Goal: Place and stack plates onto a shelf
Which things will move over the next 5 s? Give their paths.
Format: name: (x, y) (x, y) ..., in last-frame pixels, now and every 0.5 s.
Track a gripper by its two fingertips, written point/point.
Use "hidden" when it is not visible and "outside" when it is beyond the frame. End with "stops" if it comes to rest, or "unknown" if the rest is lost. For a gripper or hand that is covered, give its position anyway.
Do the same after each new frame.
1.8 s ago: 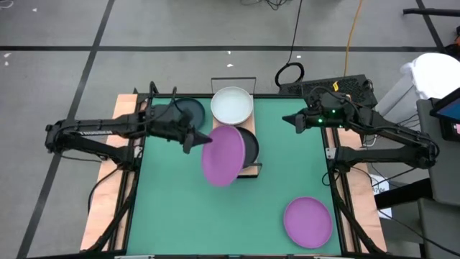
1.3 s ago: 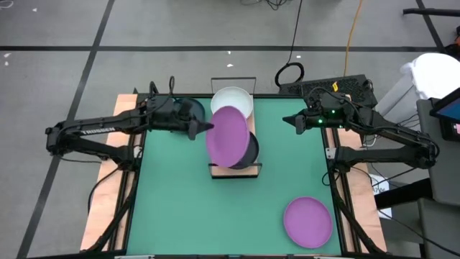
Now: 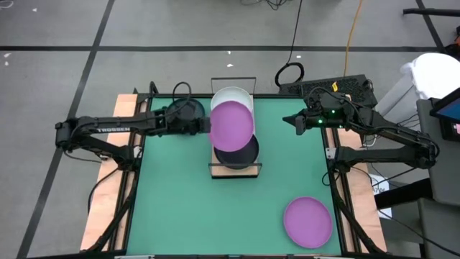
purple plate: (231, 126) (231, 130) (235, 136) (237, 142) (236, 145) (235, 147) (237, 148) stops
robot's left gripper: (210, 125)/(210, 125) (208, 132)/(208, 132) (217, 134)/(217, 134) (218, 140)/(219, 140) (216, 143)/(217, 144) (214, 144)/(218, 144) (213, 142)/(218, 142) (214, 143)/(215, 143) (215, 144)/(215, 144) (214, 142)/(214, 142) (216, 147)/(217, 147)
robot's right gripper: (283, 118)/(283, 118) (284, 117)/(284, 117) (285, 114)/(285, 114) (285, 114)/(285, 114) (285, 114)/(285, 114) (285, 114)/(285, 114) (285, 123)/(285, 123) (286, 127)/(286, 127) (286, 127)/(286, 127) (296, 146)/(296, 146) (304, 180)/(306, 178)

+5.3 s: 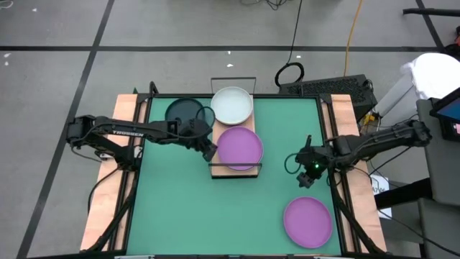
purple plate: (308, 222) (308, 222) (308, 222) (308, 222) (308, 222) (308, 220) (301, 224) (294, 227) (286, 218) (269, 183) (256, 135)
robot's left gripper: (217, 148)/(217, 148) (219, 146)/(219, 146) (222, 144)/(222, 144) (220, 146)/(220, 146) (214, 143)/(214, 143) (196, 130)/(196, 130) (191, 127)/(191, 127) (184, 126)/(185, 126) (176, 125)/(180, 125) (172, 122)/(175, 121) (172, 122)/(176, 121)
robot's right gripper: (300, 186)/(302, 183) (298, 189)/(300, 186) (301, 196)/(303, 193) (301, 196)/(300, 189) (304, 198)/(303, 191) (306, 198)/(306, 195) (303, 204)/(303, 204) (299, 208)/(299, 208) (296, 203)/(296, 203) (281, 175)/(281, 175) (275, 128)/(275, 128)

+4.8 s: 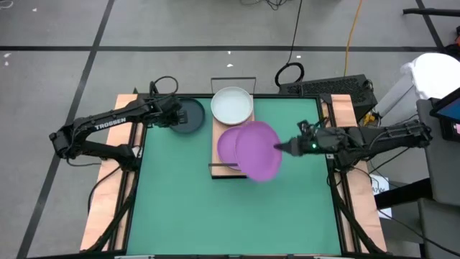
purple plate: (258, 151) (252, 114) (244, 96) (236, 92) (232, 98) (234, 100) (234, 101) (233, 102) stops
robot's right gripper: (275, 147)/(275, 147) (271, 117)/(271, 117) (260, 104)/(260, 104) (250, 99)/(250, 99) (248, 105)/(248, 105) (252, 104)/(252, 104) (252, 102)/(252, 102) (248, 105)/(248, 105) (248, 105)/(250, 106) (249, 103)/(252, 105) (255, 104)/(258, 105)

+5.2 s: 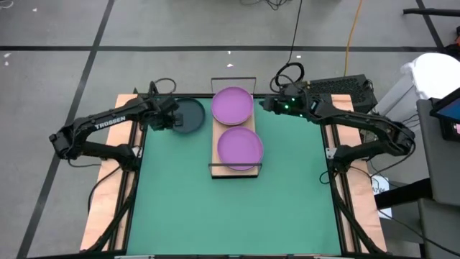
dark teal plate: (185, 115) (185, 115) (185, 115) (185, 115) (184, 114) (183, 113) (179, 108) (182, 111) (188, 112) stops
robot's left gripper: (166, 127)/(170, 127) (162, 121)/(168, 119) (162, 121)/(168, 120) (164, 123)/(169, 122) (167, 119)/(168, 119) (166, 115)/(166, 115) (160, 111)/(160, 111) (162, 116)/(162, 116) (170, 117)/(170, 116) (173, 118)/(174, 118) (173, 118)/(174, 118)
robot's right gripper: (259, 102)/(262, 103) (265, 107)/(268, 107) (264, 111)/(266, 110) (264, 111)/(267, 110) (264, 111)/(267, 110) (264, 110)/(267, 109) (264, 110)/(267, 109) (263, 115)/(265, 114) (269, 129)/(270, 128) (265, 144)/(265, 144) (265, 149)/(265, 149)

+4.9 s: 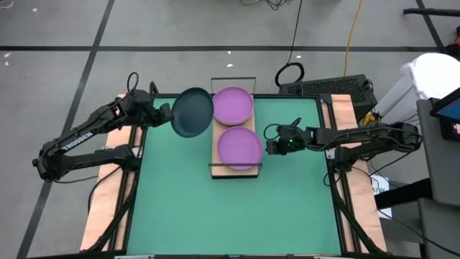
dark teal plate: (192, 112) (192, 112) (198, 114) (215, 125) (227, 136) (232, 141) (233, 144) stops
robot's left gripper: (173, 118)/(174, 118) (174, 118)/(174, 118) (181, 120)/(181, 119) (193, 128)/(193, 128) (210, 136)/(210, 136) (212, 141)/(212, 141) (212, 144)/(213, 144) (212, 143)/(213, 143) (211, 144)/(216, 143) (212, 144)/(216, 144) (209, 143)/(211, 143)
robot's right gripper: (265, 149)/(265, 149) (263, 149)/(263, 149) (259, 151)/(259, 151) (259, 150)/(259, 150) (264, 146)/(264, 146) (271, 136)/(271, 136) stops

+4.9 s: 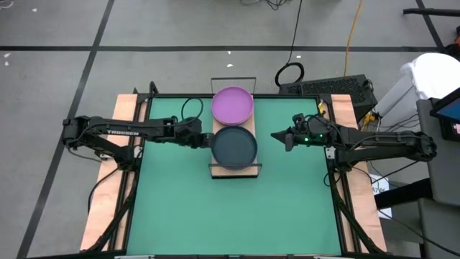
robot's left gripper: (209, 143)/(211, 143) (209, 142)/(212, 142) (210, 142)/(212, 142) (212, 130)/(213, 131) (205, 133)/(205, 133) (202, 141)/(202, 141) (191, 148)/(191, 148) (188, 152)/(188, 152) (188, 152)/(188, 152) (181, 159)/(181, 159) (182, 158)/(182, 158)
robot's right gripper: (271, 134)/(271, 134) (271, 134)/(271, 134) (271, 134)/(271, 134) (270, 131)/(270, 131) (270, 132)/(270, 132) (273, 131)/(273, 131) (274, 138)/(274, 138) (278, 144)/(278, 144) (278, 148)/(278, 148) (279, 153)/(279, 153) (281, 157)/(281, 157)

